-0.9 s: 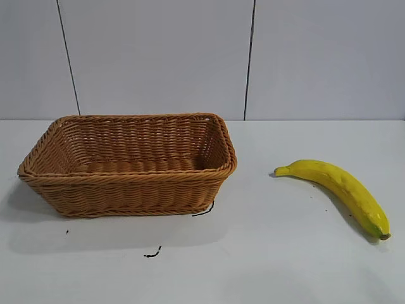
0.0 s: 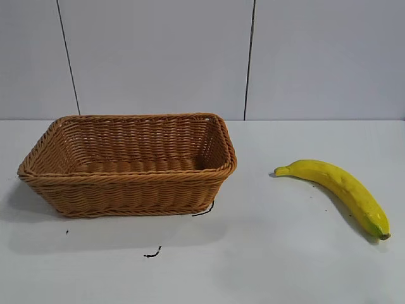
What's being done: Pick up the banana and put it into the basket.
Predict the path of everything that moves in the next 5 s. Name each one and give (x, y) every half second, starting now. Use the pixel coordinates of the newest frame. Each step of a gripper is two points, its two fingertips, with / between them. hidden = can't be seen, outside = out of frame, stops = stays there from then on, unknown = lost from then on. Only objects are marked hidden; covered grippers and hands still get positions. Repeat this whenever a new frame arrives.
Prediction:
yellow banana: (344, 188) (344, 188) (344, 188) (344, 188) (344, 188) (347, 188) (347, 186) (343, 136) (308, 67) (222, 38) (137, 100)
black robot gripper: outside outside (367, 114)/(404, 111) (342, 154)/(394, 152) (326, 189)/(380, 187) (334, 194)/(373, 190) (340, 198)/(368, 191) (336, 147)/(364, 139) (303, 79)/(331, 69) (219, 51)/(246, 40) (138, 111)/(162, 99)

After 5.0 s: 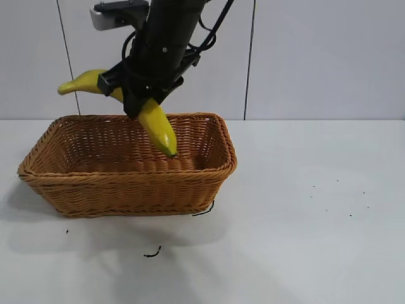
yellow banana: (130, 106) (134, 127) (130, 171) (126, 173) stops
black robot gripper: (132, 117)/(156, 105) (135, 140)/(158, 125) (140, 127)/(186, 106) (210, 89)/(256, 76) (286, 92)/(337, 86) (356, 101)/(403, 99) outside outside outside outside outside

